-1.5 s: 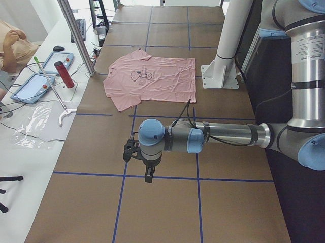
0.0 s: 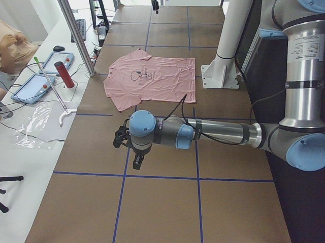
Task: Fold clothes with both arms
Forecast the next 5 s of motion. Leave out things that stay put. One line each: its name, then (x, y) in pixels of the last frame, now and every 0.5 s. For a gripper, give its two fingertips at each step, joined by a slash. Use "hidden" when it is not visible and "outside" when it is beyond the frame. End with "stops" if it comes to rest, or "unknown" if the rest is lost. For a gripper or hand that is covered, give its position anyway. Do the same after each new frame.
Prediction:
robot's left gripper: (139, 165)/(145, 147) (138, 162)/(145, 145) (138, 162)/(145, 144) (138, 162)/(145, 145) (138, 162)/(145, 145) (138, 162)/(145, 144) (138, 162)/(145, 144) (139, 160)/(146, 143) (139, 159)/(146, 141) (141, 157)/(148, 139) (139, 147)/(146, 130)
robot's right gripper: (158, 15)/(155, 12) (143, 33)/(142, 29) (138, 48)/(140, 43) (137, 51)/(139, 47) (138, 51)/(140, 48) (139, 50)/(140, 49) (139, 49)/(139, 49) (138, 52)/(138, 52) (133, 56)/(133, 56) (130, 59)/(130, 59) (130, 61)/(134, 57)

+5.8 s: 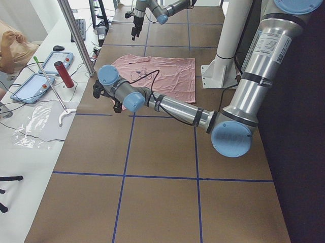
robot's left gripper: (121, 110)/(124, 95) (116, 110)/(120, 97) (116, 112)/(120, 102) (120, 114)/(122, 106) (120, 113)/(122, 106) (118, 112)/(120, 108) (121, 98)/(121, 98) (123, 90)/(123, 90) (119, 88)/(119, 88) (120, 88)/(120, 86) (130, 86)/(132, 78)
robot's right gripper: (134, 41)/(138, 38) (135, 33)/(139, 31) (138, 31)/(142, 29) (140, 34)/(143, 31) (141, 35)/(143, 32) (141, 35)/(143, 33) (141, 37)/(143, 34) (142, 38)/(144, 35) (142, 38)/(144, 36) (142, 39)/(144, 37) (147, 47)/(150, 45)

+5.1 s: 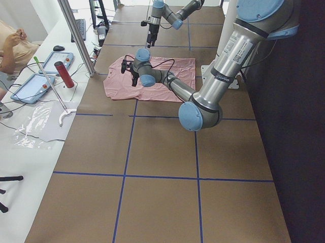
robot's left gripper: (133, 86)/(134, 78) (139, 88)/(140, 80) (138, 89)/(139, 80) (138, 89)/(139, 79) (138, 88)/(139, 79) (138, 88)/(139, 78) (138, 88)/(139, 78) (141, 85)/(141, 75) (171, 91)/(168, 81) (192, 101)/(188, 93) (195, 104)/(191, 98)
robot's right gripper: (149, 49)/(153, 47) (174, 57)/(178, 55) (186, 59)/(190, 56) (190, 60)/(194, 57) (192, 61)/(195, 58) (193, 61)/(196, 58) (195, 60)/(195, 60) (195, 58)/(195, 58) stops

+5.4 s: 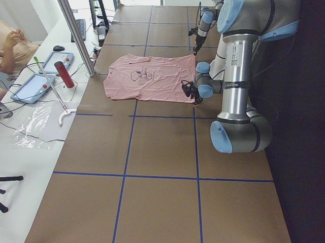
pink T-shirt: (151, 78) (151, 78) (152, 78) (152, 77) (149, 77) (146, 77) (142, 77) (138, 77) stops
robot's left gripper: (195, 104)/(192, 99) (195, 104)/(193, 100) (195, 103)/(194, 102) (198, 97)/(198, 97) (202, 87)/(202, 87) (175, 82)/(175, 82) (141, 90)/(141, 90) (127, 90)/(127, 90) (119, 94)/(119, 94) (116, 95)/(116, 95) (116, 93)/(116, 92)
robot's right gripper: (195, 56)/(195, 56) (195, 56)/(195, 56) (195, 56)/(195, 56) (197, 54)/(197, 54) (197, 49)/(197, 49) (175, 51)/(175, 51) (151, 49)/(151, 49) (139, 48)/(139, 48) (132, 51)/(132, 51) (131, 53)/(131, 53) (130, 54)/(132, 51)

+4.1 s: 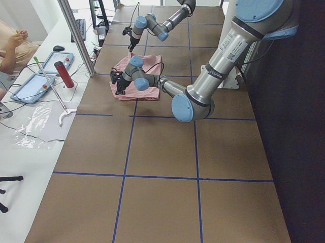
pink T-shirt: (136, 78) (136, 78) (136, 78) (136, 78) (136, 78) (136, 78) (136, 78) (136, 78) (136, 78) (138, 77) (146, 72)
robot's left gripper: (117, 95)/(117, 95) (116, 95)/(116, 95) (117, 93)/(116, 90) (123, 91)/(123, 85) (126, 93)/(125, 81) stops
robot's right gripper: (132, 52)/(132, 52) (131, 53)/(131, 53) (129, 53)/(132, 50) (140, 51)/(145, 47) (153, 53)/(158, 50) (156, 55)/(161, 53) (159, 58)/(164, 55) (160, 59)/(164, 57) (160, 58)/(164, 57) (161, 57)/(161, 57) (165, 52)/(165, 52)

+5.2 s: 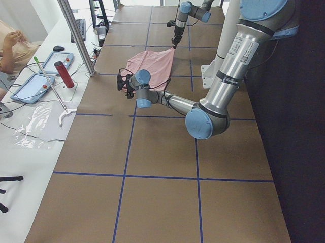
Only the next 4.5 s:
pink T-shirt: (149, 70) (159, 68) (169, 65) (174, 64) (174, 64) (173, 65) (171, 66) (170, 66) (164, 71) (157, 75)
robot's left gripper: (127, 95)/(126, 83) (128, 92)/(128, 80) (141, 85)/(138, 74) (166, 81)/(162, 71) (176, 89)/(172, 81) (178, 89)/(174, 83) (176, 87)/(176, 87) (171, 87)/(171, 86) (146, 85)/(146, 85) (119, 85)/(119, 84)
robot's right gripper: (175, 49)/(175, 49) (200, 46)/(200, 45) (199, 47)/(201, 44) (178, 43)/(184, 41) (172, 42)/(177, 40) (170, 43)/(176, 41) (170, 44)/(175, 42) (169, 44)/(175, 42) (169, 43)/(174, 42) (165, 41)/(171, 41)

